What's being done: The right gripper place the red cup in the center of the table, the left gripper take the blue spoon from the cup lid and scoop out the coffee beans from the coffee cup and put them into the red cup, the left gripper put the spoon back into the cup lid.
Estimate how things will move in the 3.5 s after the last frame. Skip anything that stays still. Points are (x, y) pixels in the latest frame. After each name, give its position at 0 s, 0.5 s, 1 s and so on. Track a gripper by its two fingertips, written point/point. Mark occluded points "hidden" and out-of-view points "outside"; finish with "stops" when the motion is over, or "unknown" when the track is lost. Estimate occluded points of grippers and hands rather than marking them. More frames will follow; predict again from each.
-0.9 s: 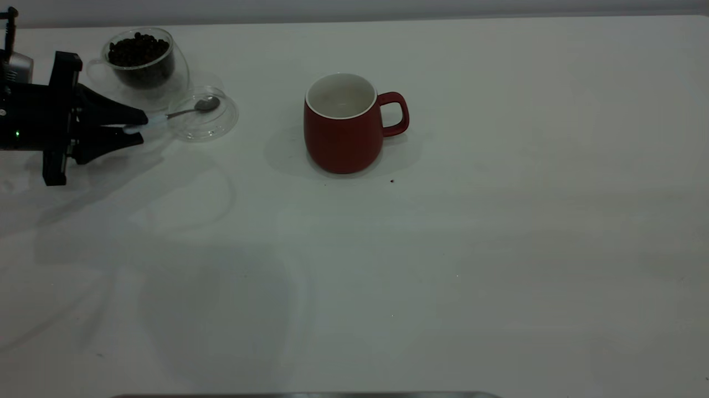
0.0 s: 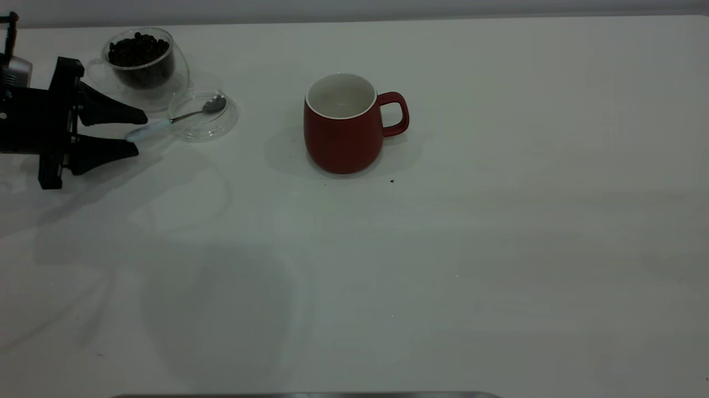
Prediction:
robot's left gripper: (134, 148)/(142, 116) (63, 128)/(67, 94) outside outside outside outside outside outside

